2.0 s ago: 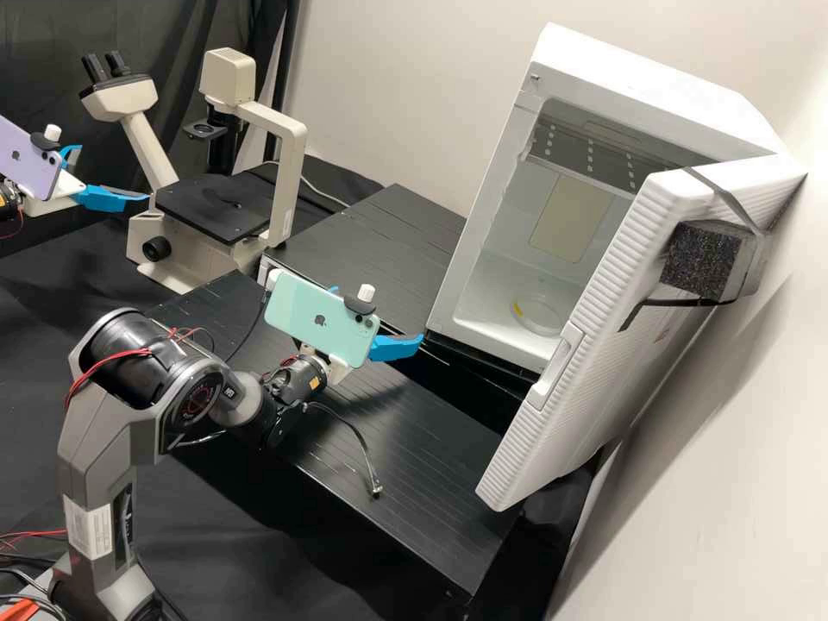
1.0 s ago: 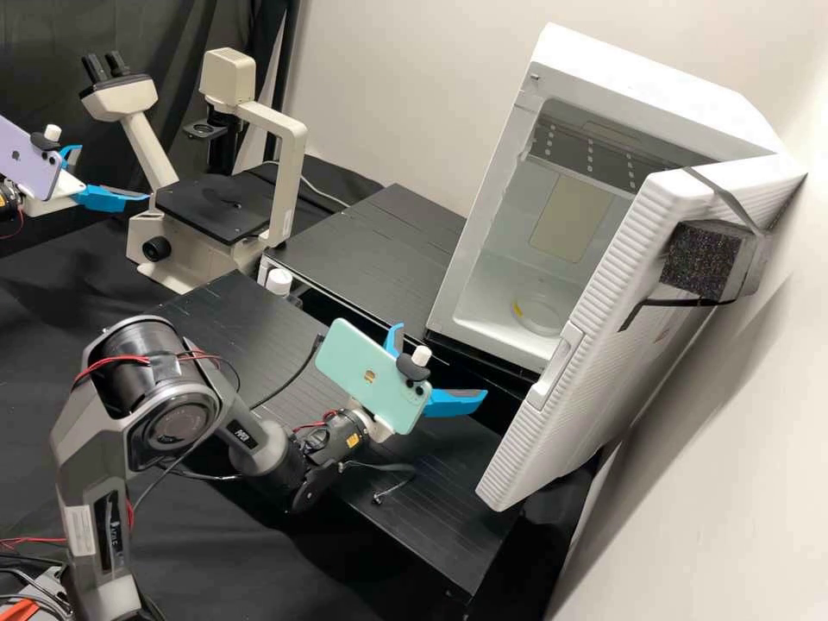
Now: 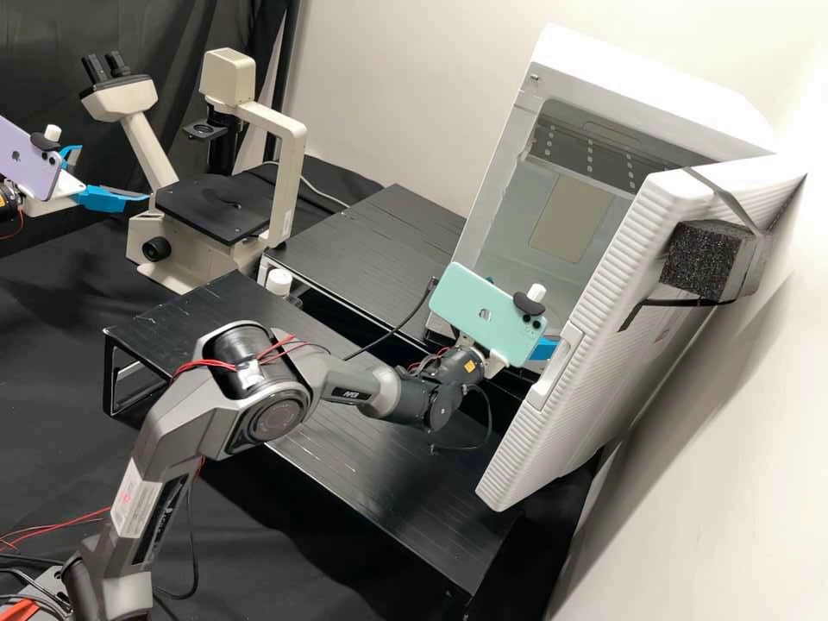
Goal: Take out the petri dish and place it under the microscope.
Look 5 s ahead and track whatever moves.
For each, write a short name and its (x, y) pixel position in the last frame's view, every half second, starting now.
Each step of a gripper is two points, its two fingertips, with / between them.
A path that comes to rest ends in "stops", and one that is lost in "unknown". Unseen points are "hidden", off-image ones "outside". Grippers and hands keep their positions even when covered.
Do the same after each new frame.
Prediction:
clear petri dish: (538, 314) (538, 314) (538, 314) (538, 314) (538, 314) (538, 314) (538, 314) (538, 314) (536, 314) (534, 324) (528, 331)
robot's right gripper: (572, 342)/(492, 284) (573, 335)/(493, 287) (575, 336)/(495, 292) (571, 337)/(493, 293) (557, 328)/(510, 301) (557, 329)/(510, 301) (557, 333)/(511, 304) (555, 335)/(510, 305) (553, 335)/(507, 304) (559, 343)/(512, 309) (549, 349)/(503, 311)

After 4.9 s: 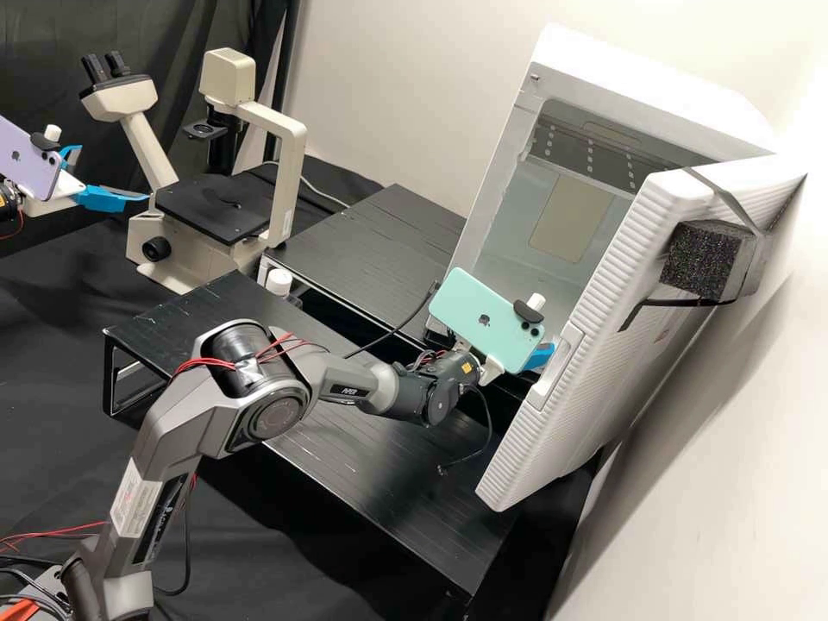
clear petri dish: (529, 330) (523, 335) (505, 336) (448, 321) (329, 270) (241, 226) (228, 212) (232, 203) (238, 198) stops
robot's right gripper: (550, 348)/(504, 311) (553, 355)/(507, 318) (536, 360)/(487, 320) (496, 361)/(445, 319) (348, 272)/(285, 251) (269, 228)/(206, 218) (255, 201)/(197, 194) (261, 213)/(210, 204) (262, 206)/(212, 193) (261, 207)/(214, 194) (274, 212)/(196, 192)

